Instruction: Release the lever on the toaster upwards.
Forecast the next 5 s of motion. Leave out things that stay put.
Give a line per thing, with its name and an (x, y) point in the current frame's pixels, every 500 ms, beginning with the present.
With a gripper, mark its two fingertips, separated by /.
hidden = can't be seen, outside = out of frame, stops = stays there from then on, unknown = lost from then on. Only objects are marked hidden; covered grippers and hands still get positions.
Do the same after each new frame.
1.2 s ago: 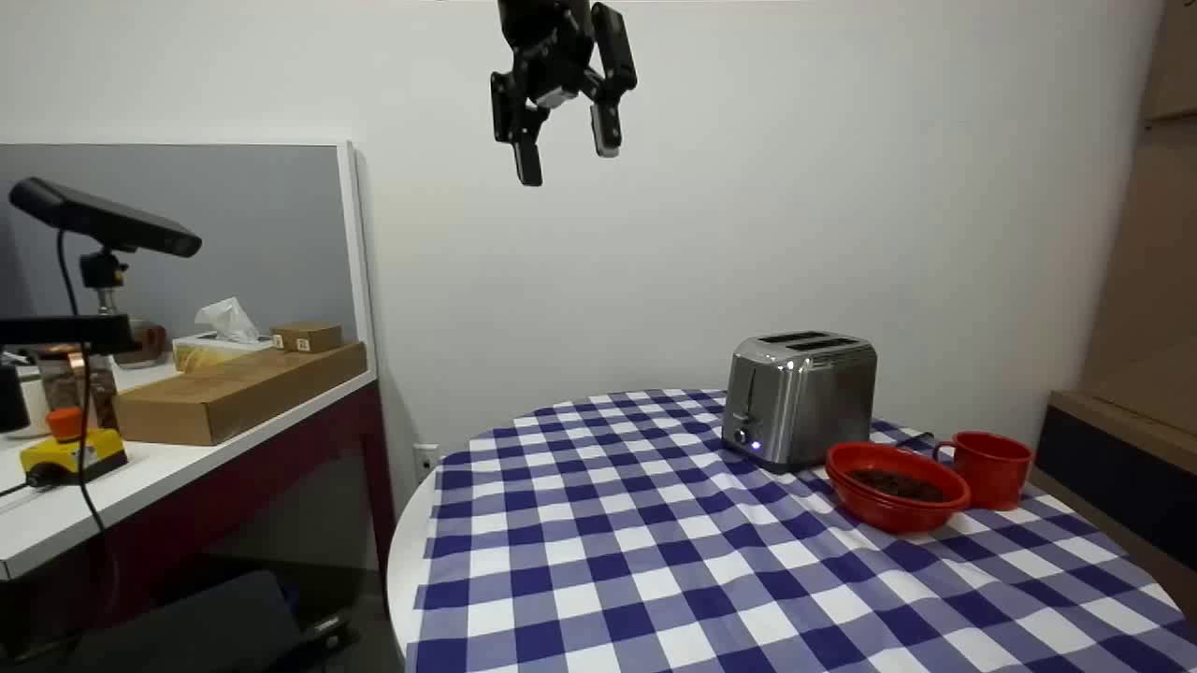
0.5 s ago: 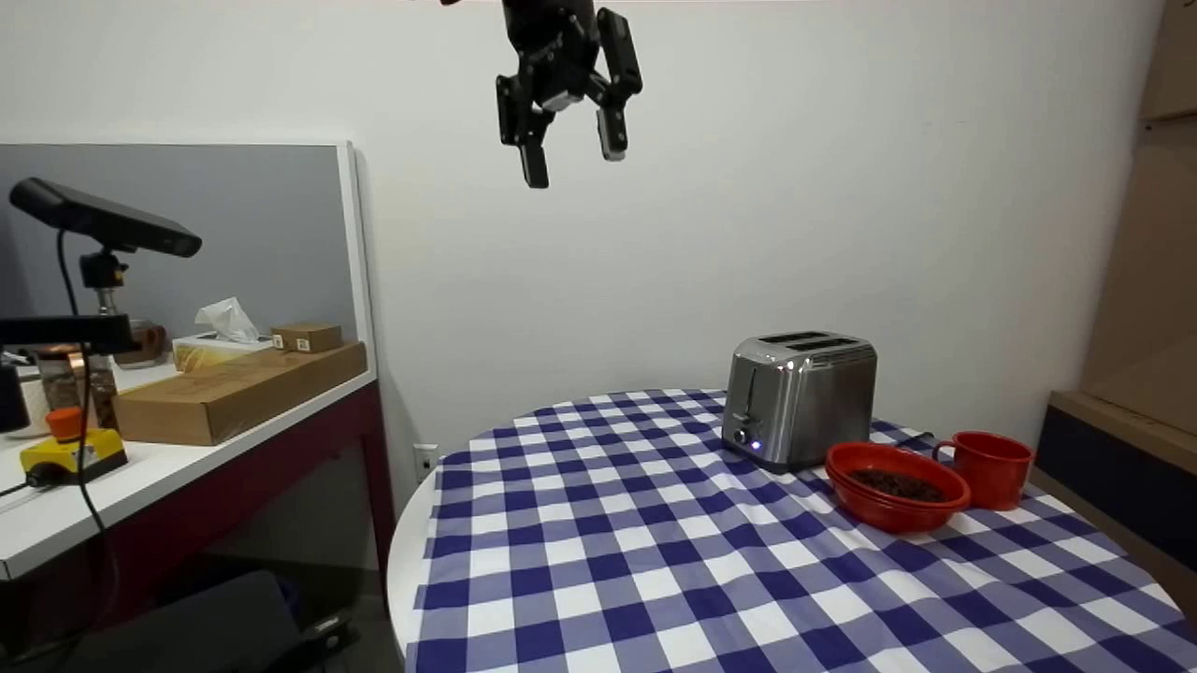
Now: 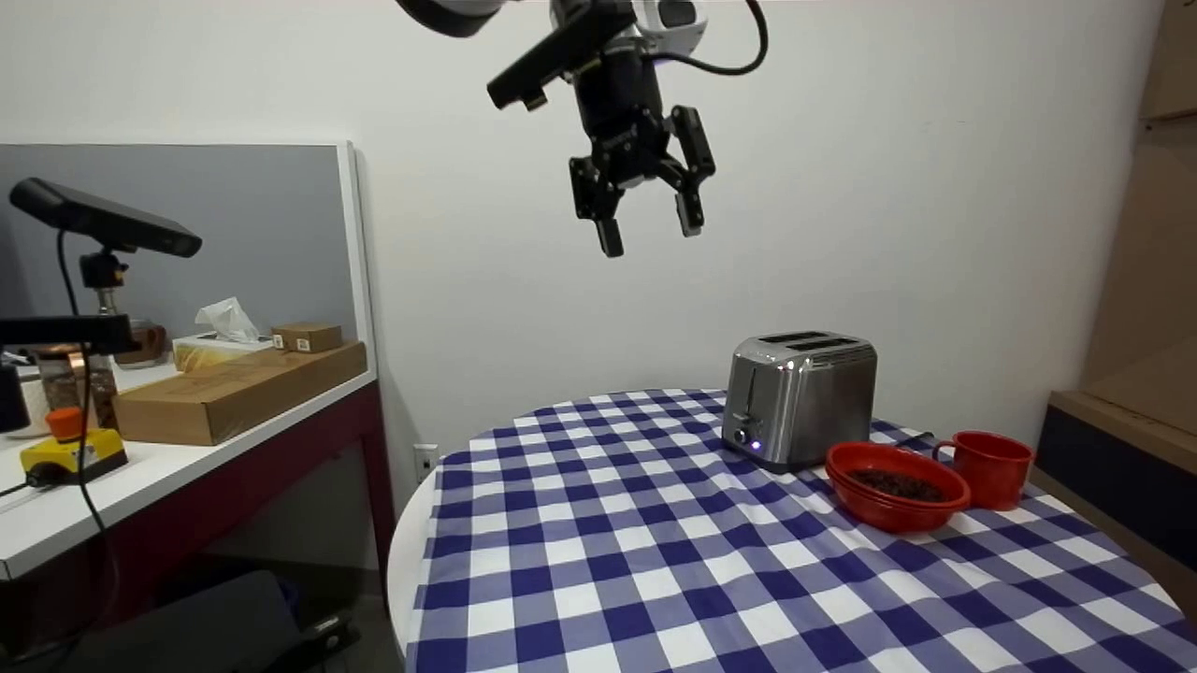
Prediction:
gripper: (692, 235)/(621, 256) (766, 336)/(696, 350) (779, 396)/(717, 398) (787, 436)/(731, 433) (789, 459)/(735, 454) (787, 452)/(736, 450) (794, 457)/(745, 455) (798, 458)/(751, 458) (800, 456)/(755, 455) stops

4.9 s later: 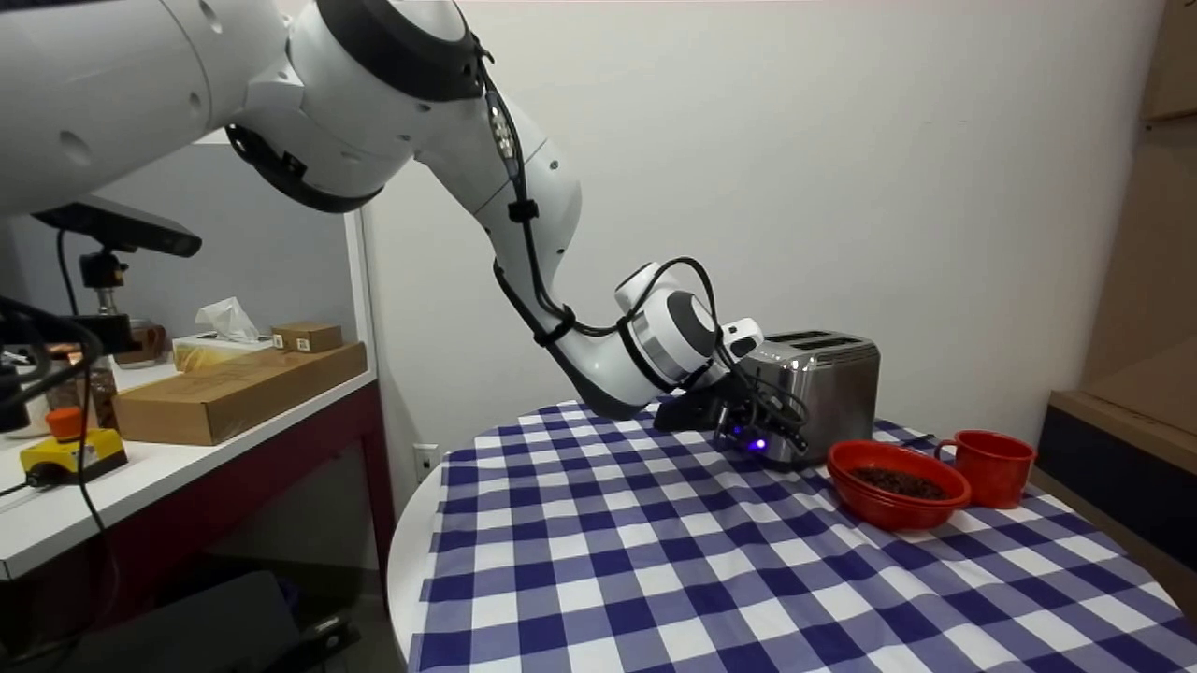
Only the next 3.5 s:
gripper: (800, 451)/(757, 450) (800, 451)/(757, 449) (802, 453)/(758, 451) (804, 453)/(760, 451) (798, 456)/(755, 453) (754, 458)/(707, 449) (687, 470)/(639, 451) (634, 491)/(586, 465)

